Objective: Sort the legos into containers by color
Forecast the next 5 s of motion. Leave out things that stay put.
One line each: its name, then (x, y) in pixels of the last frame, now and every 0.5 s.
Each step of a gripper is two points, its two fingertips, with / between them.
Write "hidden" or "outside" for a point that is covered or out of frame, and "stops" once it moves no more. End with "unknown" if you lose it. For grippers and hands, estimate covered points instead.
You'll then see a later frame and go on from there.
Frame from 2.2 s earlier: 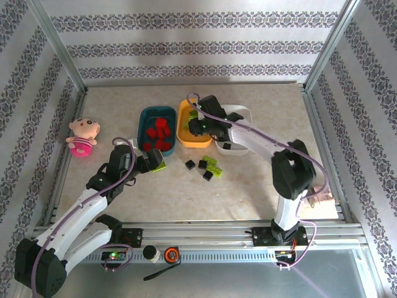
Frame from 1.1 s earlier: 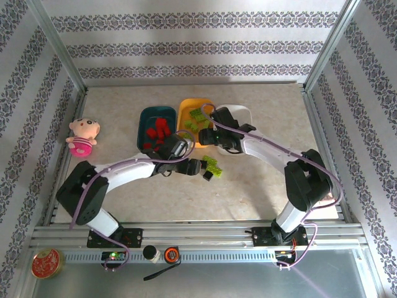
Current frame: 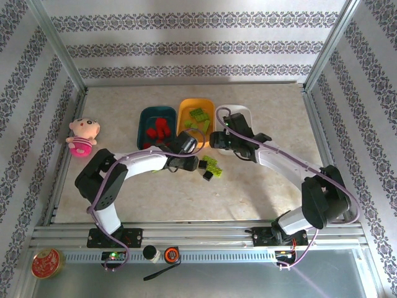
black lego brick: (203, 165) (203, 165) (203, 165) (203, 165) hidden hidden hidden hidden hidden hidden (222, 131)
robot's left gripper: (188, 162)/(194, 164) (221, 126)/(227, 127) (232, 125)/(242, 126) (205, 127)/(221, 128) (159, 153)/(179, 152) (150, 162)/(170, 161) (150, 163)/(171, 161) (154, 164)/(174, 163) (171, 165)/(190, 167) (200, 171)/(215, 178) (203, 174)/(214, 179)
robot's right gripper: (214, 139)/(229, 139) (235, 145)/(251, 148) (239, 152)/(256, 155) (221, 160)/(236, 160) (196, 160)/(210, 157) (197, 164)/(209, 162) (199, 164)/(205, 163) (213, 135)/(218, 135) (217, 128)/(228, 129) (223, 130)/(238, 132) (230, 131)/(245, 134)

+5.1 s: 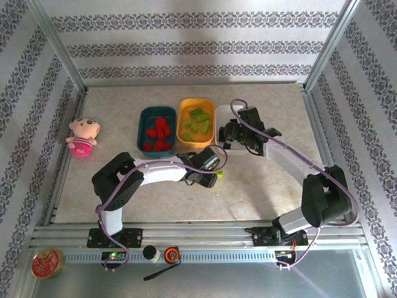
robot's left gripper: (202, 176)/(212, 181) (203, 176)/(211, 180) (207, 162)/(213, 164) (230, 130)/(235, 131) (237, 124)/(250, 125) (201, 131)/(218, 132) (165, 156)/(185, 157) (162, 158)/(182, 159) (157, 159)/(177, 159) (155, 160)/(175, 160) (153, 161)/(174, 162)
robot's right gripper: (230, 130)/(245, 133) (230, 131)/(246, 134) (236, 135)/(252, 139) (245, 145)/(261, 150) (245, 150)/(261, 155) (219, 163)/(235, 163) (206, 169)/(220, 166) (207, 179)/(216, 176) (200, 155)/(205, 154) (191, 124)/(198, 123) (195, 132)/(210, 129)

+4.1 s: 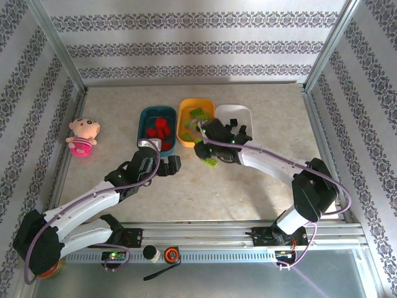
green lego brick: (210, 161) (210, 161) (210, 161) (210, 161) hidden hidden hidden hidden (203, 132) (203, 132) hidden
robot's left gripper: (157, 159)/(177, 159) (155, 160)/(175, 161) (153, 161)/(174, 161) (152, 162)/(173, 162) (152, 163)/(173, 163) (151, 163)/(172, 162) (150, 163)/(171, 162) (148, 162)/(169, 161) (147, 163)/(168, 162) (143, 165)/(164, 162) (147, 168)/(167, 166)
robot's right gripper: (199, 150)/(204, 148) (190, 124)/(199, 123) (195, 134)/(211, 130) (204, 162)/(220, 156) (203, 162)/(218, 155) (202, 163)/(209, 160) (198, 159)/(203, 157) (194, 118)/(199, 117) (194, 119)/(207, 118) (195, 122)/(211, 121) (199, 125)/(215, 124)

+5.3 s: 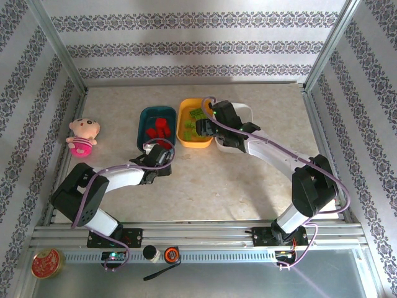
robot's left gripper: (147, 167)/(165, 166) (151, 164)/(165, 164) (163, 166)/(177, 167) (185, 129)/(198, 129) (186, 114)/(206, 114) (163, 119)/(185, 118) (121, 133)/(144, 131) (114, 136)/(136, 135) stops
robot's right gripper: (200, 125)/(215, 124) (200, 125)/(216, 124) (207, 128)/(222, 128) (220, 133)/(237, 133) (225, 135)/(243, 136) (230, 133)/(251, 136) (236, 130)/(258, 135) (236, 131)/(257, 136) (238, 133)/(259, 138) (255, 125)/(278, 127) (257, 131)/(280, 131)

